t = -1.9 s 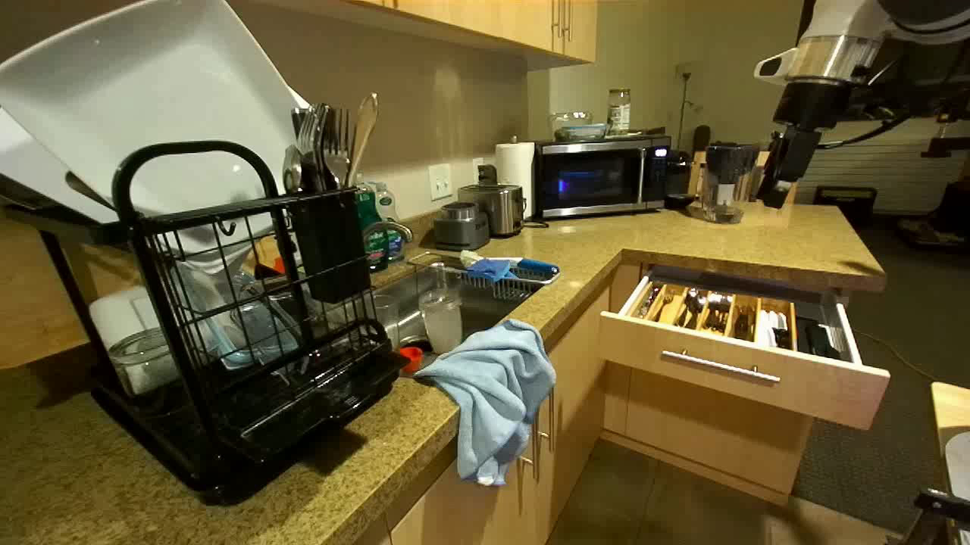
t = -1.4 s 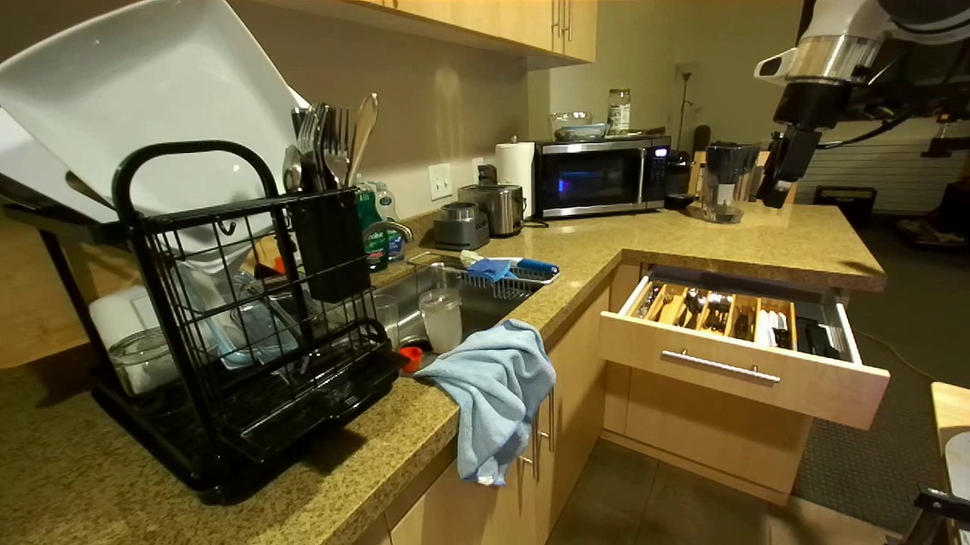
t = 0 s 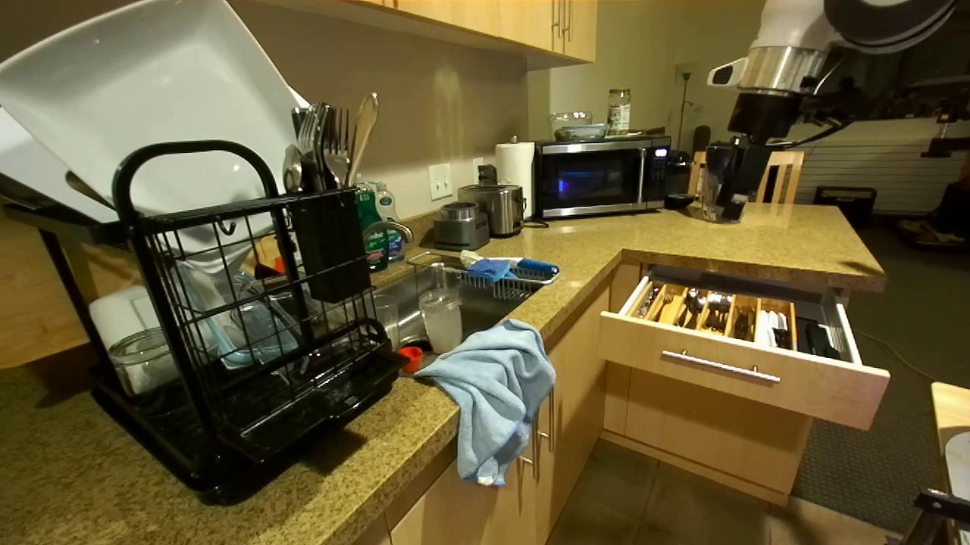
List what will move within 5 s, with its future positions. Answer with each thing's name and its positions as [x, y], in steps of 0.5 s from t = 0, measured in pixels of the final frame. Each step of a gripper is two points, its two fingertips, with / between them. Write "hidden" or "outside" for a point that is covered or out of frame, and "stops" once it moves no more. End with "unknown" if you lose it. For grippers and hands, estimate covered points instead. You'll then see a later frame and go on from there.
gripper: [723, 207]/[729, 218] [674, 235]/[670, 250] [644, 262]/[632, 278] [634, 284]/[622, 303] [642, 310]/[633, 332] [638, 327]/[629, 350] [626, 323]/[616, 345] [625, 328]/[612, 351] [625, 329]/[608, 350] stops

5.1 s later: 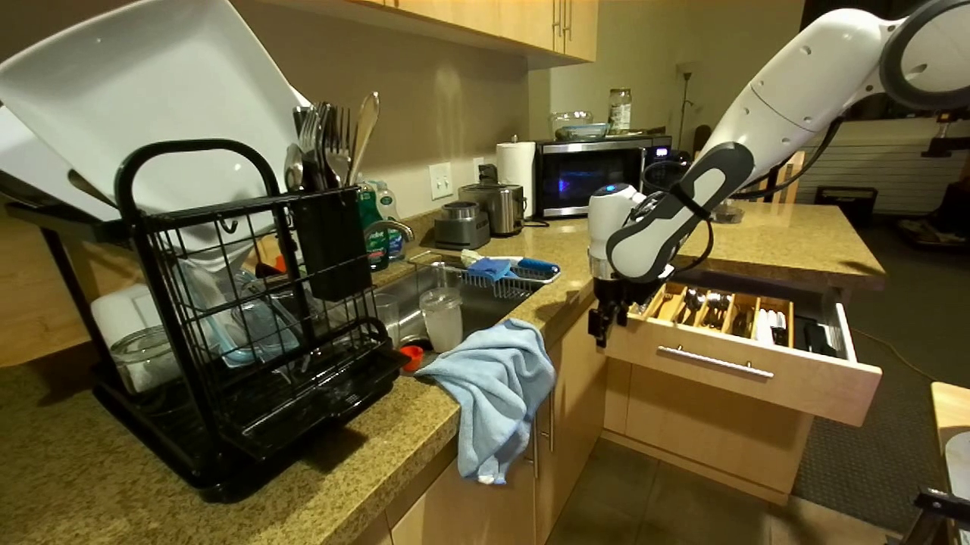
gripper: [622, 325]/[603, 344] [623, 323]/[600, 339] [624, 321]/[601, 335] [625, 319]/[603, 334] [625, 319]/[603, 334] [627, 330]/[606, 346] [660, 343]/[643, 363] [693, 339]/[681, 362] [693, 333]/[682, 357] [692, 338]/[682, 363] [699, 341]/[690, 368]

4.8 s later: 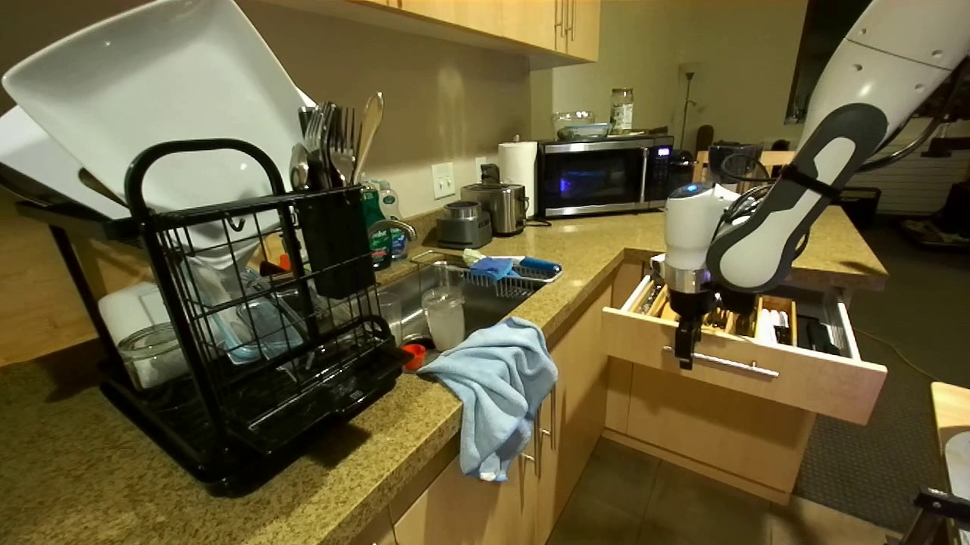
gripper: [695, 340]/[687, 366] [701, 341]/[692, 369] [701, 340]/[690, 370] [700, 341]/[687, 370] [701, 342]/[686, 371] [704, 334]/[687, 362] [706, 308]/[687, 334] [699, 301]/[680, 327] [695, 307]/[670, 330] [712, 336]/[684, 360] [720, 332]/[693, 360]

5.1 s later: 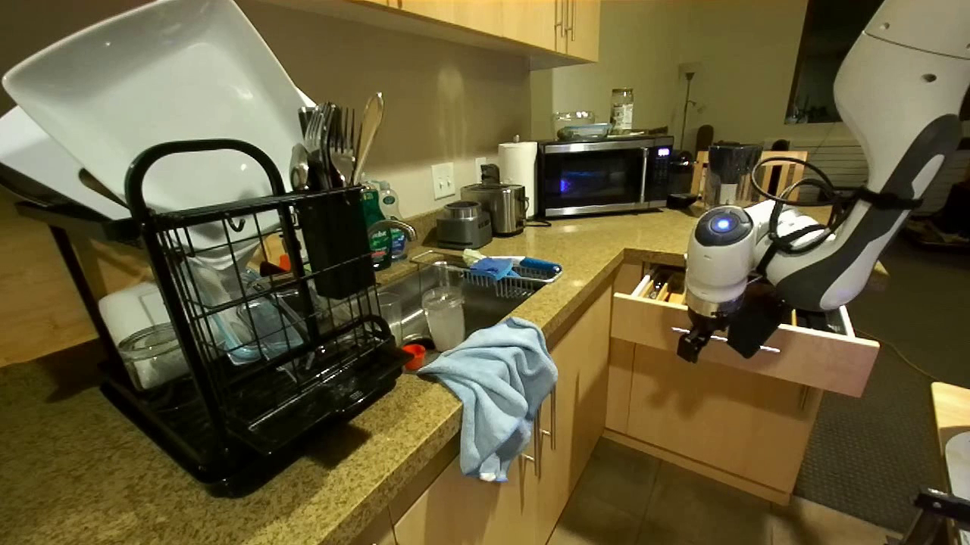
gripper: [719, 328]/[692, 356] [708, 312]/[682, 343] [703, 309]/[680, 342] [711, 309]/[688, 341] [719, 308]/[699, 339] [715, 305]/[700, 338] [712, 300]/[702, 333] [710, 313]/[702, 347] [704, 319]/[696, 352] [693, 316]/[684, 349] [692, 316]/[684, 349]

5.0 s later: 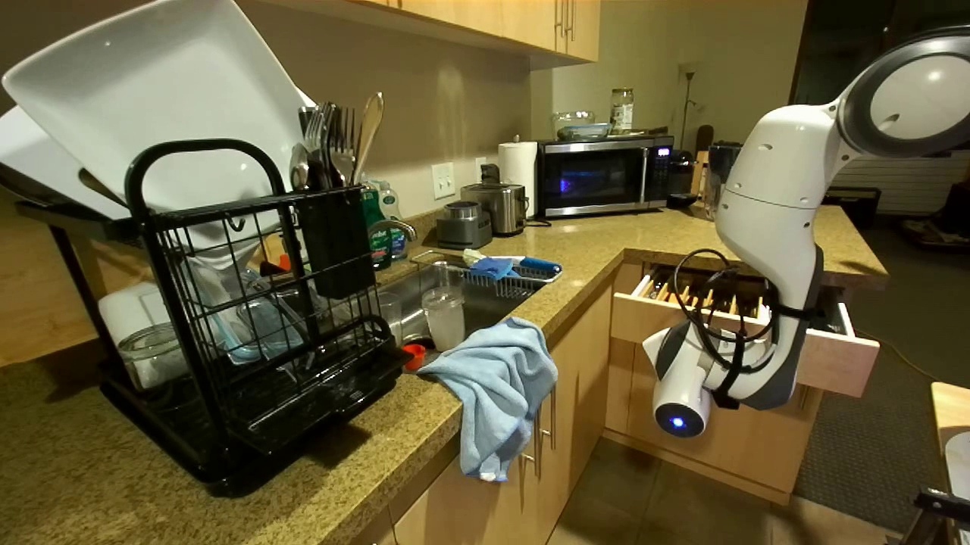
gripper: [692, 316]/[684, 349] [691, 317]/[683, 350] [690, 323]/[682, 356] [687, 332]/[680, 364] [689, 326]/[682, 357] [695, 319]/[686, 350] [694, 319]/[687, 350] [693, 322]/[689, 352] [694, 319]/[691, 348] [696, 315]/[693, 344] [700, 308]/[701, 335]

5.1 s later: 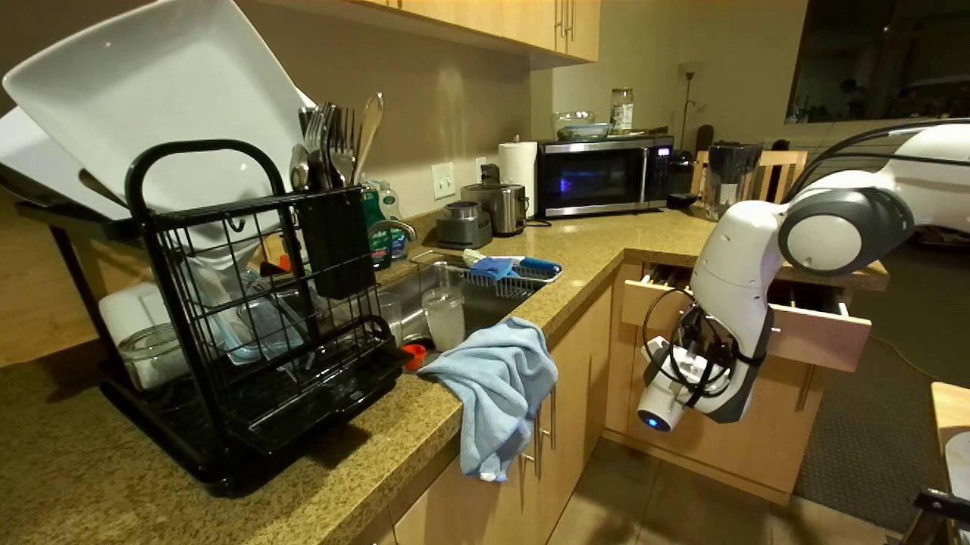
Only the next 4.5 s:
gripper: [701, 306]/[703, 332] [703, 300]/[710, 323] [705, 297]/[711, 321] [707, 294]/[711, 319] [707, 294]/[711, 318] [709, 288]/[713, 311] [716, 275]/[717, 294] [713, 275]/[712, 299] [716, 278]/[712, 305] [725, 277]/[722, 303]

